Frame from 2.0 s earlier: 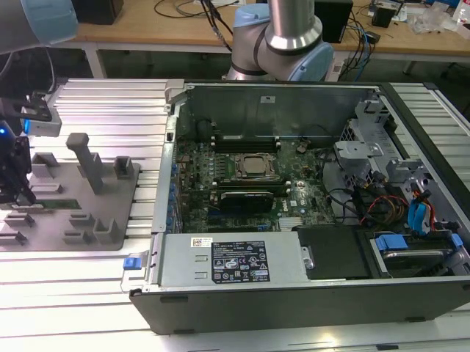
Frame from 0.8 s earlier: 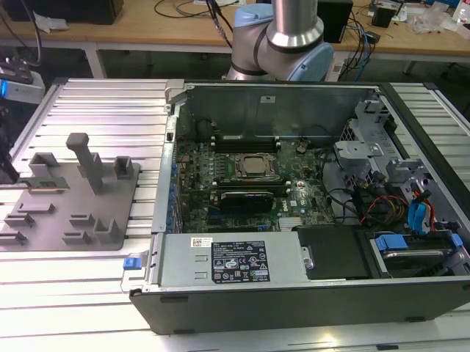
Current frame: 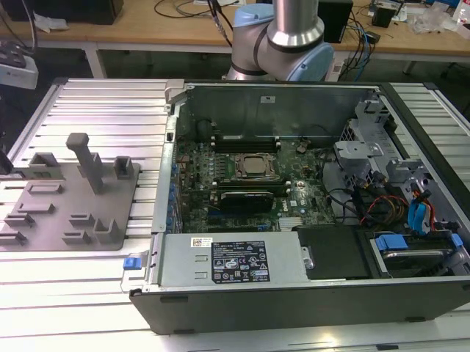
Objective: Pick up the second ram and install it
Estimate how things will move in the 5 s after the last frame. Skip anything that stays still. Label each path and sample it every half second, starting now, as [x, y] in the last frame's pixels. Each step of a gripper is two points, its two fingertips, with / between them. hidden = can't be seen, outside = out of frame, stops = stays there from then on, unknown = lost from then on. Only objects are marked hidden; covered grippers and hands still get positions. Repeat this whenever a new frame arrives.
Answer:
green RAM stick: [15, 174] [10, 166] [4, 157] [1, 151] [3, 147] [4, 142] [6, 138] [5, 131] [1, 119] [2, 116] [5, 115]
gripper: [3, 185]/[3, 185] outside outside outside [1, 164]/[1, 164] [0, 157]/[0, 157] outside outside outside outside outside

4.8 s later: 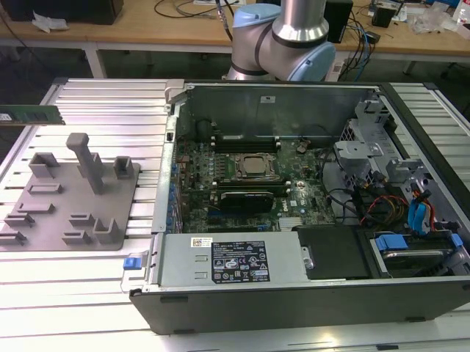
green RAM stick: [3, 115] [7, 115] [18, 115] [40, 115] [61, 115] [83, 115] [105, 115] [128, 115] [150, 115] [173, 115] [188, 115]
gripper: outside outside [4, 128]/[4, 128] [23, 128]/[23, 128] [47, 128]/[47, 128] [71, 128]/[71, 128] [94, 128]/[94, 128] [114, 128]/[114, 128] [144, 127]/[144, 127] [164, 127]/[164, 127] [188, 127]/[188, 127]

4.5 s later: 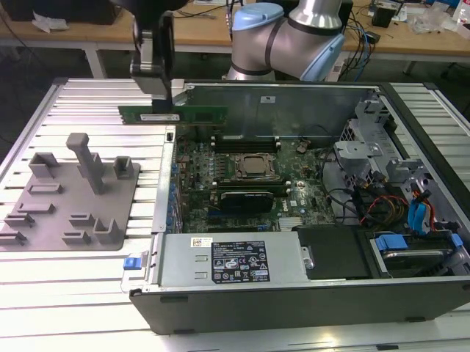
green RAM stick: [173, 115] [188, 115] [204, 115] [219, 115] [235, 115] [250, 117] [255, 122] [257, 125] [258, 128] [257, 130] [256, 132]
gripper: [164, 127]/[164, 127] [188, 127]/[188, 127] [204, 127]/[204, 127] [216, 127]/[216, 127] [227, 127]/[227, 127] [238, 127]/[238, 127] [245, 132]/[245, 132] [247, 135]/[247, 135] stops

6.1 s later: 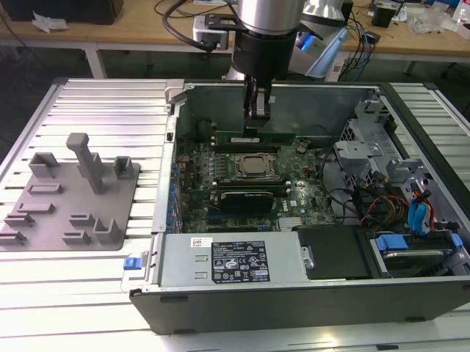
green RAM stick: [255, 138] [255, 141] [255, 143] [254, 146] [254, 147] [253, 148] [253, 149] [253, 151] [253, 154] [253, 158] [253, 161]
gripper: [245, 147]/[245, 147] [245, 149]/[245, 149] [244, 152]/[244, 152] [244, 155]/[244, 155] [244, 155]/[244, 155] [244, 154]/[244, 154] [244, 154]/[244, 154] [243, 158]/[243, 158] [243, 162]/[243, 162] [243, 167]/[243, 167] [243, 169]/[243, 169]

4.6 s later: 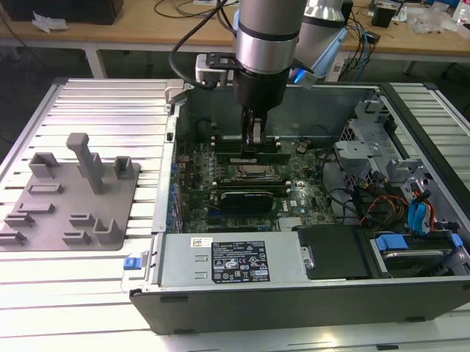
green RAM stick: [253, 158] [253, 162] [252, 164] [252, 167] [252, 169] [252, 170] [252, 171] [252, 173] [252, 176] stops
gripper: [243, 167]/[243, 167] [243, 170]/[243, 170] [243, 172]/[243, 172] [242, 175]/[242, 175] [242, 177]/[242, 177] [242, 178]/[242, 178] [243, 179]/[243, 179] [243, 181]/[243, 181] [243, 183]/[243, 183] stops

